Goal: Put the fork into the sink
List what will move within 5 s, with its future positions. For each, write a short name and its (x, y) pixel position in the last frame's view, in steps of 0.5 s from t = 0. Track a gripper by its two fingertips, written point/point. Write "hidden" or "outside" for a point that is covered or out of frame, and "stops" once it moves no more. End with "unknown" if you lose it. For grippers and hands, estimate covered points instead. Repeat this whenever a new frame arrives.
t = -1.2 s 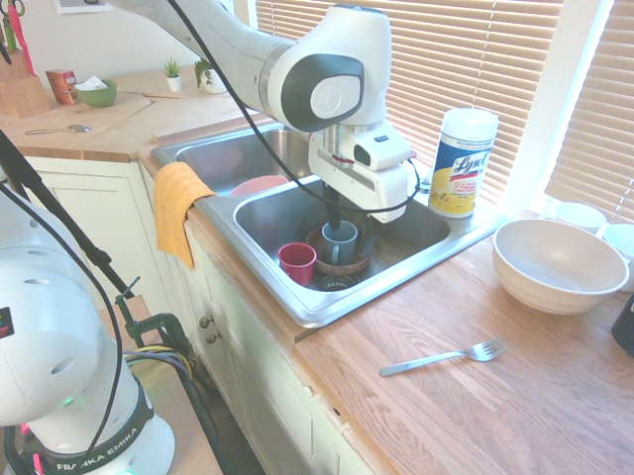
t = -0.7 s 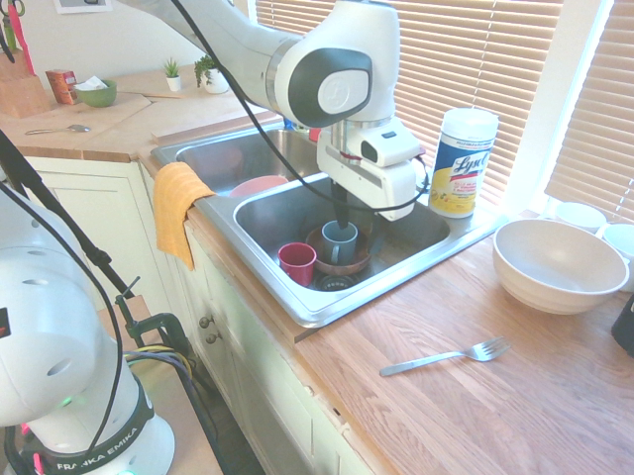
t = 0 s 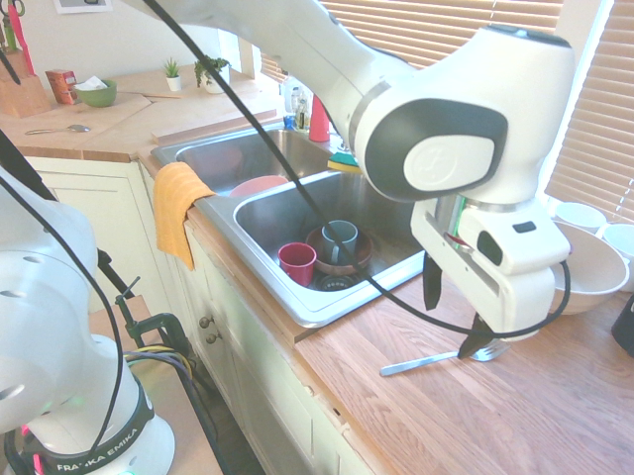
silver fork: (445, 357) (445, 357) (443, 354) (441, 350) (441, 348) (459, 287) (440, 228) (378, 199) (353, 227) (361, 257) (365, 273)
gripper: (466, 350)/(433, 306) (467, 366)/(437, 323) (461, 363)/(435, 322) (455, 355)/(438, 328) (451, 347)/(447, 340) (477, 339)/(476, 339) (438, 196)/(438, 196) (392, 193)/(392, 193) (358, 229)/(358, 229) (368, 254)/(368, 254) (370, 271)/(370, 271)

